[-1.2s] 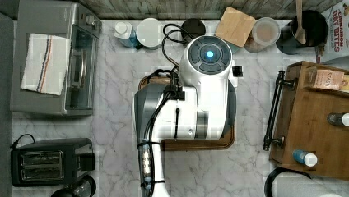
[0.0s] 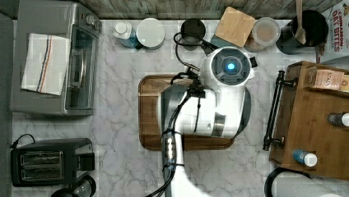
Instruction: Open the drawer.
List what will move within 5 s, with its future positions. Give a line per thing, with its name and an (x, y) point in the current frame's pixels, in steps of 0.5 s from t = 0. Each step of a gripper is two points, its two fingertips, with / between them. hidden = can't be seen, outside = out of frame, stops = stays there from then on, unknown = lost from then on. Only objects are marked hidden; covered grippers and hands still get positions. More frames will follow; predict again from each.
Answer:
wooden drawer with black handle: (309, 119) (309, 119) (309, 119) (309, 119) (309, 119) (309, 119) (309, 119) (309, 119) (306, 119) (297, 117) (287, 115)
gripper: (221, 88)/(197, 76) (252, 92)/(229, 83) (276, 97)/(252, 87) (285, 91)/(260, 84) (289, 98)/(264, 91) (286, 104)/(263, 97) (278, 110)/(256, 103) (277, 117)/(256, 109) (274, 115)/(254, 105) (273, 114)/(252, 106) (265, 111)/(245, 102)

